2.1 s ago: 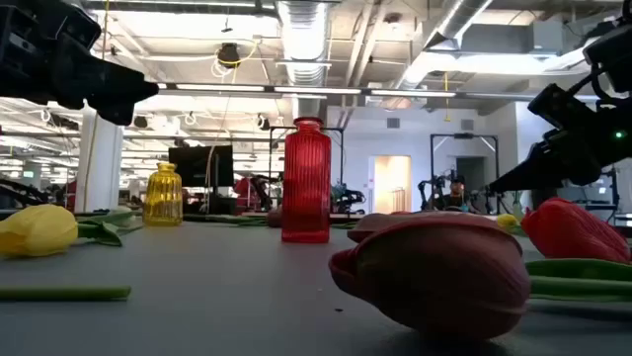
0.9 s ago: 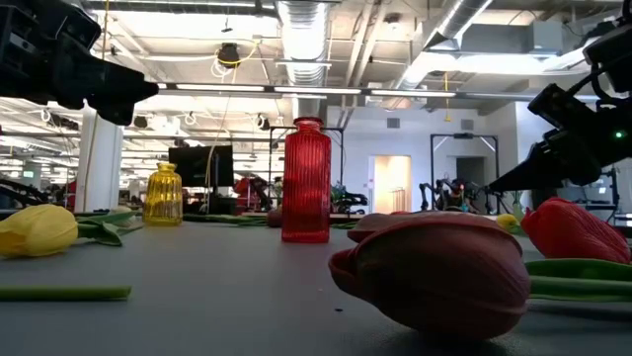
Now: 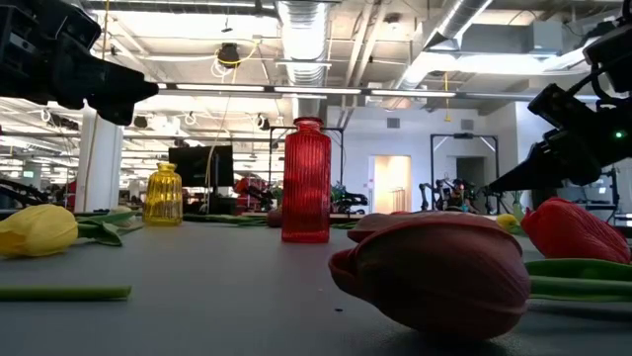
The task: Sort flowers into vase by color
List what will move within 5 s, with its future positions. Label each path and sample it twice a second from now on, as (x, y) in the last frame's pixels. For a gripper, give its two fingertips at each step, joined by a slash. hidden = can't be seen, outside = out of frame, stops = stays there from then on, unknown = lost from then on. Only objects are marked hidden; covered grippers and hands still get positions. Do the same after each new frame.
yellow tulip: (538, 228) (538, 228) (538, 228) (538, 228) (538, 228) (538, 228) (538, 228) (538, 228) (537, 228) (534, 226) (445, 151)
robot's left gripper: (154, 90)/(141, 81) (154, 95)/(145, 77) (167, 83)/(164, 64) (189, 34)/(188, 19) (225, 38)/(228, 31) (223, 79)/(228, 71) (216, 90)/(221, 81) (214, 94)/(219, 84) (213, 95)/(219, 84) (210, 98)/(215, 84) (209, 97)/(213, 79)
robot's right gripper: (490, 186)/(490, 186) (490, 186)/(490, 186) (487, 183)/(487, 182) (444, 79)/(444, 80) (480, 108)/(482, 109) (513, 171)/(528, 173) (530, 204)/(548, 201) (531, 222)/(551, 220) (545, 243)/(566, 241) (543, 239)/(543, 239) (439, 166)/(440, 166)

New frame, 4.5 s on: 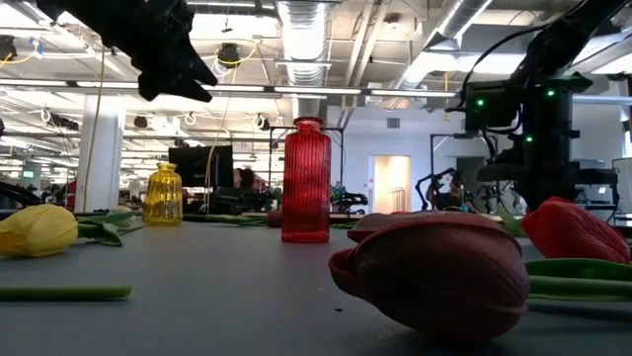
yellow tulip: (534, 226) (445, 151) (357, 75) (326, 57) (295, 39) (270, 25) (269, 29) (268, 32) (255, 39) (224, 51) (198, 72)
robot's left gripper: (210, 98)/(215, 84) (209, 97)/(213, 79) (232, 69)/(236, 46) (254, 61)/(258, 38) (267, 55)/(271, 31) (267, 58)/(271, 35) (269, 50)/(270, 38) (269, 42)/(269, 42) (267, 49)/(267, 49) (220, 67)/(220, 67) (195, 97)/(195, 97)
robot's right gripper: (543, 239)/(543, 239) (439, 166)/(440, 166) (350, 68)/(350, 68) (331, 19)/(331, 20) (302, 15)/(302, 16) (272, 17)/(272, 17) (272, 22)/(272, 22) (271, 21)/(272, 25) (268, 17)/(272, 38) (279, 27)/(286, 54) (280, 32)/(287, 59)

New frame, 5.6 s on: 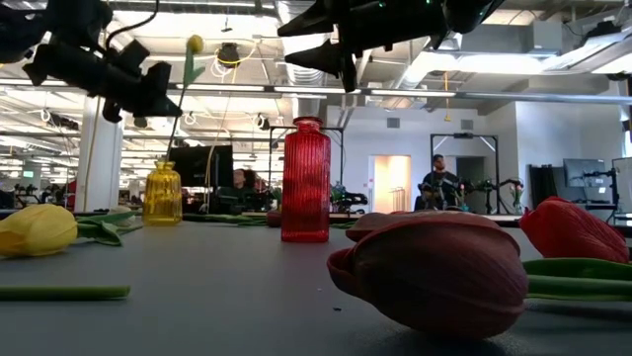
yellow tulip: (185, 97) (184, 97) (190, 111) (196, 125) (200, 134) stops
robot's left gripper: (181, 113)/(181, 113) (181, 114)/(181, 114) (183, 121)/(183, 121) (177, 136)/(183, 133) (166, 141)/(174, 132) (177, 102)/(178, 85) (168, 97)/(149, 77) (158, 141)/(117, 139) (139, 203)/(94, 209) (139, 225)/(93, 231) (113, 231)/(92, 232)
robot's right gripper: (280, 34)/(287, 60) (280, 34)/(287, 60) (280, 34)/(287, 60) (280, 34)/(287, 60) (281, 35)/(288, 61) (285, 44)/(292, 68) (285, 44)/(292, 68) (283, 41)/(290, 66) (283, 47)/(290, 73) (285, 53)/(292, 79) (285, 52)/(293, 79)

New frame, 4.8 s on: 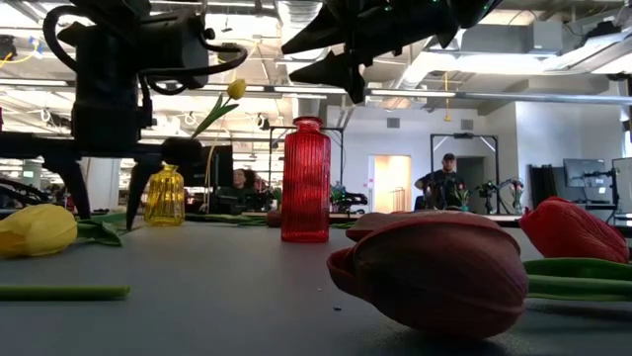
yellow tulip: (61, 230) (59, 230) (160, 160) (216, 79) (205, 37) (191, 36) (186, 57) (182, 75) (184, 107) (187, 115) (196, 125)
pale cream tulip: (79, 220) (73, 220) (58, 220) (51, 221) stops
robot's left gripper: (123, 229)/(89, 232) (105, 240)/(86, 241) (146, 206)/(146, 206) (196, 106)/(196, 106) (210, 24)/(210, 24) (195, 41)/(195, 41) (187, 70)/(187, 70) (182, 85)/(182, 85) (182, 115)/(182, 115) (185, 122)/(185, 122) (171, 127)/(180, 122)

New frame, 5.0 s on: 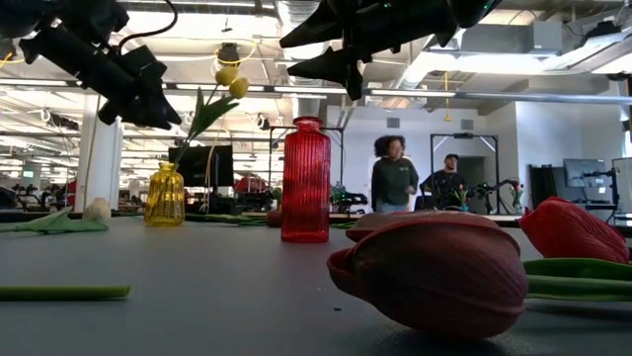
pale cream tulip: (51, 221) (51, 221) (51, 221) (51, 221) (59, 220) (77, 218) (96, 216) (140, 141) (160, 47) (159, 31) (161, 60)
robot's left gripper: (171, 127)/(180, 122) (166, 91)/(169, 77) (122, 107)/(120, 80) (27, 151)/(43, 141) outside outside outside (108, 157)/(109, 156) (178, 43)/(178, 43) (166, 31)/(166, 31) (172, 75)/(172, 75)
robot's right gripper: (283, 45)/(290, 73) (283, 45)/(290, 73) (285, 51)/(292, 77) (284, 49)/(292, 76) (289, 55)/(295, 82) (290, 58)/(296, 85) (290, 58)/(296, 85) (290, 61)/(297, 86) (289, 59)/(296, 84) (287, 56)/(294, 81) (285, 50)/(292, 76)

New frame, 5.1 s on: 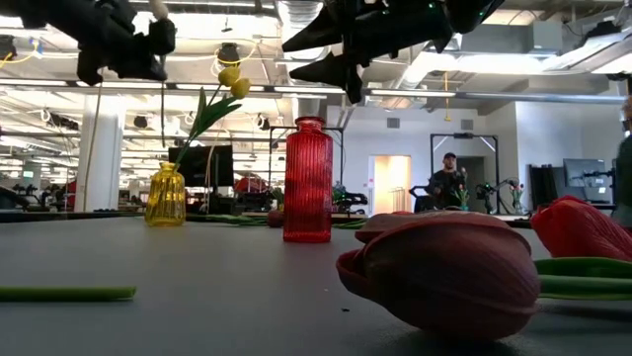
pale cream tulip: (162, 65) (168, 91) (173, 103) (178, 121) (181, 130) stops
robot's left gripper: (167, 78)/(167, 78) (172, 99)/(172, 99) (176, 109)/(176, 109) (175, 119)/(181, 116) (178, 131)/(192, 124) (170, 131)/(184, 120) (115, 126)/(127, 101) outside outside outside outside
robot's right gripper: (285, 50)/(292, 76) (285, 49)/(292, 76) (285, 50)/(292, 76) (285, 50)/(292, 76) (285, 49)/(292, 76) (284, 45)/(291, 73) (286, 45)/(291, 73) (289, 10)/(290, 49) outside outside outside

